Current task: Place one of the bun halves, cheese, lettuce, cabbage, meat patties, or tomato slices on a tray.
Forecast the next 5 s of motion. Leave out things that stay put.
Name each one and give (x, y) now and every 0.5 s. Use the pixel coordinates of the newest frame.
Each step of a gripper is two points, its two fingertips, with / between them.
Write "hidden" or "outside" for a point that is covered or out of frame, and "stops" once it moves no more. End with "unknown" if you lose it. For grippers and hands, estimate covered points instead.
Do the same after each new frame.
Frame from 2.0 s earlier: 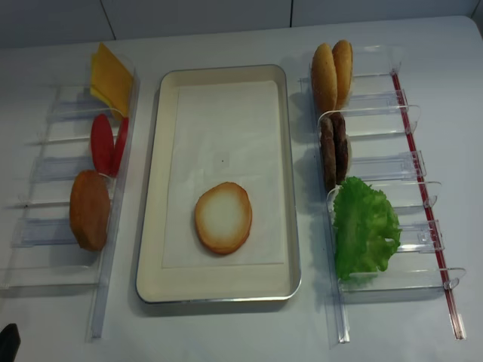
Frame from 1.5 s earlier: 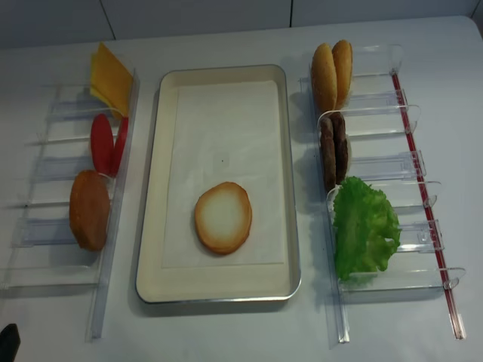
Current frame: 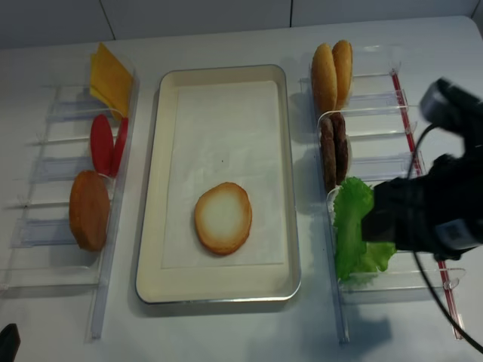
green lettuce leaf: (353, 228) (352, 228) (347, 217) (296, 205) (213, 201) (198, 215) (213, 213) (216, 213) (219, 213) (223, 212) (224, 212)
right gripper: (362, 230)/(385, 233) (345, 233)/(364, 234) (340, 222)/(351, 222) (296, 206)/(301, 206) (213, 198)/(218, 196) (204, 219)/(208, 216) (225, 216)/(229, 213) (228, 217)/(233, 214) (231, 218)/(237, 215) (228, 217)/(260, 204) (236, 180)/(272, 163)

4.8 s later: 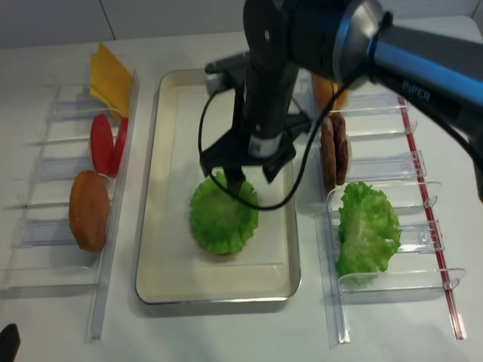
right gripper: (235, 198)/(269, 183) (238, 161)/(274, 143) outside outside outside outside outside outside outside outside outside

